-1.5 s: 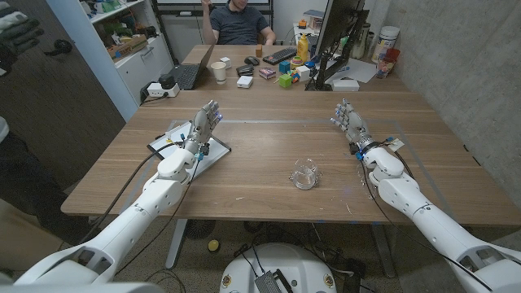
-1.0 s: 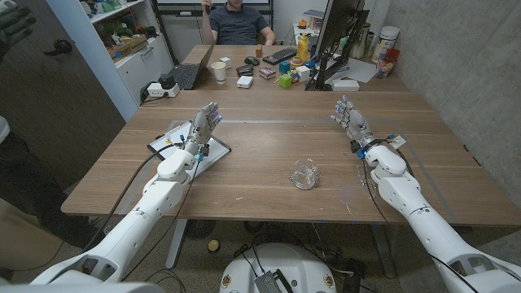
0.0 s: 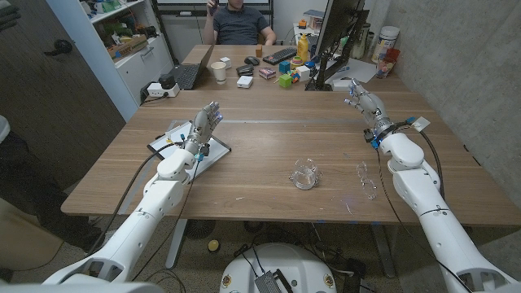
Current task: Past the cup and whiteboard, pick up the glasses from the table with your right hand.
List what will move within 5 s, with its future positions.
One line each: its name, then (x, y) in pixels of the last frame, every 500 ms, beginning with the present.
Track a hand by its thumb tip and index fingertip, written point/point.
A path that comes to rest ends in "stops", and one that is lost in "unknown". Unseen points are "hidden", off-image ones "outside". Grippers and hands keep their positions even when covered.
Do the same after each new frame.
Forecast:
left robot hand: (221, 116)/(213, 102) (222, 115)/(214, 100) (223, 114)/(216, 99) (225, 113)/(217, 98) (227, 112)/(219, 97) (229, 111)/(222, 96) stops
right robot hand: (345, 101)/(353, 79) (357, 86)/(364, 73) (369, 71)/(376, 68) (379, 72)/(392, 67) (390, 76)/(409, 67) (395, 86)/(421, 73) (392, 93)/(419, 79) (383, 103)/(409, 89) (376, 114)/(404, 98) (370, 125)/(396, 107) (367, 132)/(390, 114)
gloved human hand: (5, 2)/(19, 9) (8, 1)/(21, 8) (11, 1)/(23, 7) (12, 1)/(25, 7) stops
seated person's left hand (as seen in image): (214, 5)/(217, 2) (216, 6)/(218, 4) (218, 8)/(219, 5) (219, 8)/(222, 7) (221, 8)/(225, 8) (220, 8)/(224, 10) (218, 7)/(221, 5) stops
seated person's right hand (as seen in image): (265, 43)/(268, 46) (265, 43)/(268, 46) (265, 43)/(268, 46) (255, 28)/(255, 31) (241, 10)/(239, 13) (248, 6)/(246, 10) (270, 36)/(273, 38) (276, 43)/(280, 45) stops

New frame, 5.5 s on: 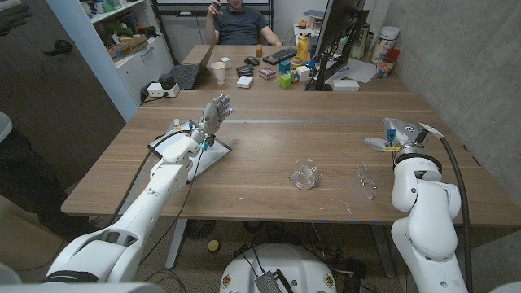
right robot hand: (364, 141)/(384, 121) (362, 147)/(381, 129) (360, 154)/(379, 137) (359, 159)/(378, 142) (356, 165)/(379, 150) (354, 169)/(379, 157) (354, 171)/(378, 162) (354, 173)/(377, 168) (355, 177)/(376, 172) (359, 178)/(373, 174) (360, 178)/(372, 175)

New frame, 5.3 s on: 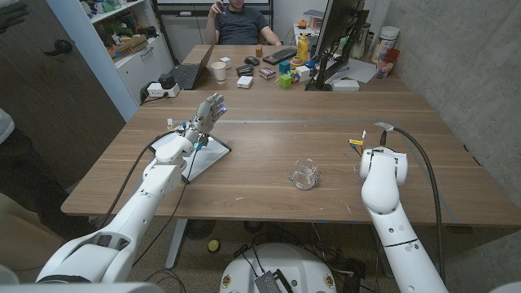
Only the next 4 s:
clear-framed glasses: (366, 181) (364, 178) (364, 173) (364, 164) (365, 154) (367, 146) (369, 138) (371, 127) (373, 116)
right robot hand: (361, 178)/(371, 175) (361, 176)/(371, 172) (361, 171)/(370, 167) (361, 160)/(370, 157) (361, 150)/(370, 146) (363, 142)/(372, 136) (365, 133)/(374, 126) (368, 123)/(376, 114) (370, 112)/(378, 102)

